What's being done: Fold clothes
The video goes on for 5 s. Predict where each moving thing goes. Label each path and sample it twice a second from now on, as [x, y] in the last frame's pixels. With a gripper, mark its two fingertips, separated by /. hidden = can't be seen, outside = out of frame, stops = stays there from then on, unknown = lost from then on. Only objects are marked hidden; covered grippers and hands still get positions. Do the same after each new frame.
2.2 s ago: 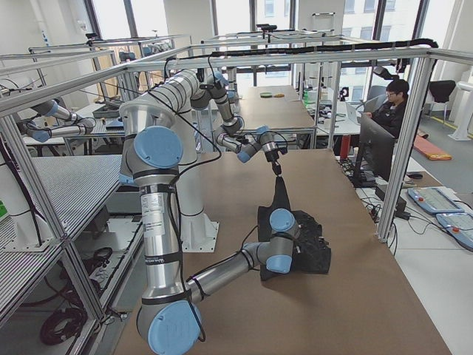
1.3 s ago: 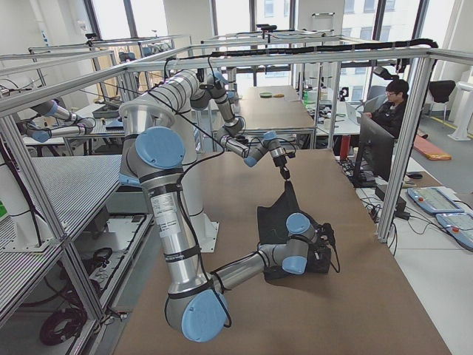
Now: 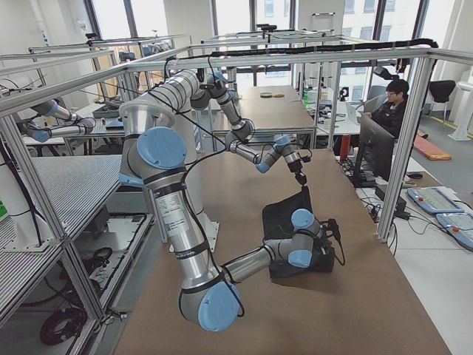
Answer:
black garment: [298, 239] [298, 241] [299, 244] [299, 246] [299, 246] [299, 246] [299, 246] [297, 245] [285, 244] [266, 243] [260, 243]
left gripper: [326, 253]/[323, 251] [314, 259]/[311, 255] [303, 264]/[299, 259] [291, 270]/[287, 262] [284, 272]/[280, 264] [279, 274]/[275, 266] [276, 273]/[273, 269] [272, 268]/[270, 265] [259, 256]/[257, 254] [239, 241]/[237, 239] [246, 243]/[243, 242]

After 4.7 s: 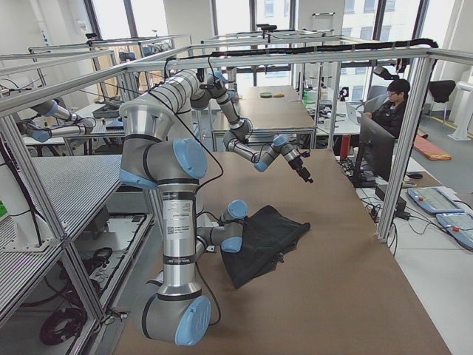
black garment: [260, 243] [260, 243] [259, 244] [259, 244] [259, 244] [259, 244] [259, 244] [259, 244] [261, 244] [271, 243] [280, 242]
left gripper: [233, 237]/[231, 234] [252, 246]/[249, 245] [270, 256]/[267, 255] [282, 262]/[278, 263] stops
right gripper: [307, 182]/[313, 181] [297, 187]/[302, 187] [287, 191]/[291, 192] [278, 196]/[283, 197] [272, 200]/[276, 200] [265, 204]/[268, 203] [264, 204]/[267, 203] [264, 204]/[266, 203] [274, 205]/[276, 204] [291, 206]/[293, 205] [307, 210]/[309, 208]

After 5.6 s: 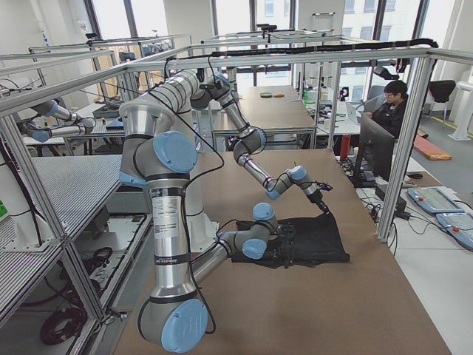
left gripper: [280, 265]/[277, 266] [279, 260]/[276, 260] [278, 255]/[274, 255] [270, 253]/[266, 253] [255, 253]/[251, 253] [246, 255]/[243, 256] [242, 255]/[238, 257] [240, 254]/[236, 256] [238, 253]/[234, 255] [236, 255]/[233, 256] [235, 258]/[232, 258]
right gripper: [327, 214]/[329, 212] [328, 209]/[331, 209] [329, 205]/[334, 207] [329, 203]/[335, 205] [328, 202]/[334, 204] stops

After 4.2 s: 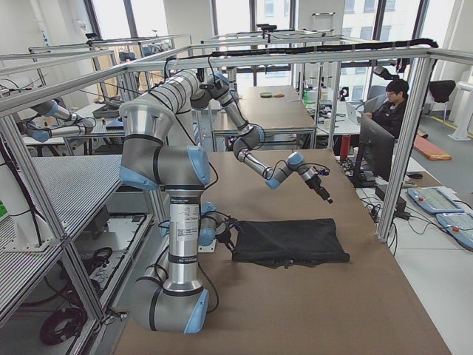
left gripper: [237, 253]/[234, 254] [236, 256]/[232, 256] [234, 260]/[231, 258] [233, 263]/[230, 260] [239, 268]/[235, 265] [250, 270]/[245, 268] [272, 262]/[268, 260] [289, 258]/[285, 256] [293, 262]/[289, 261] [297, 266]/[293, 267] [303, 268]/[299, 268]

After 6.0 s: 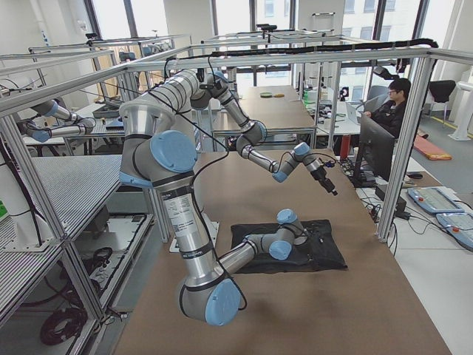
left gripper: [317, 268]/[313, 268] [315, 266]/[311, 267] [313, 271]/[309, 272] [311, 277]/[307, 279] [307, 274]/[303, 275] [296, 267]/[293, 268] [279, 263]/[275, 262] [266, 261]/[261, 260] [263, 267]/[258, 265] [258, 270]/[254, 268] [250, 269]/[246, 267]

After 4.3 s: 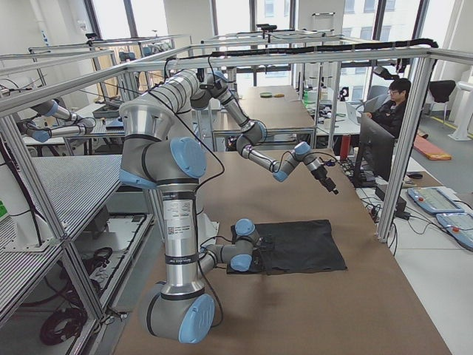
left gripper: [261, 271]/[256, 268] [253, 270]/[249, 268] [246, 269]/[242, 267] [241, 267]/[237, 265] [241, 265]/[238, 263] [241, 262]/[238, 260] [242, 260]/[239, 258] [245, 260]/[243, 257] [246, 257]/[243, 254] stops
right gripper: [331, 192]/[338, 193] [331, 192]/[338, 193] [331, 192]/[338, 193] [331, 192]/[338, 193] [331, 192]/[337, 193] [331, 192]/[337, 194] [325, 192]/[332, 194] [304, 195]/[312, 194] [283, 199]/[291, 197] [265, 206]/[271, 204] [247, 214]/[253, 213]

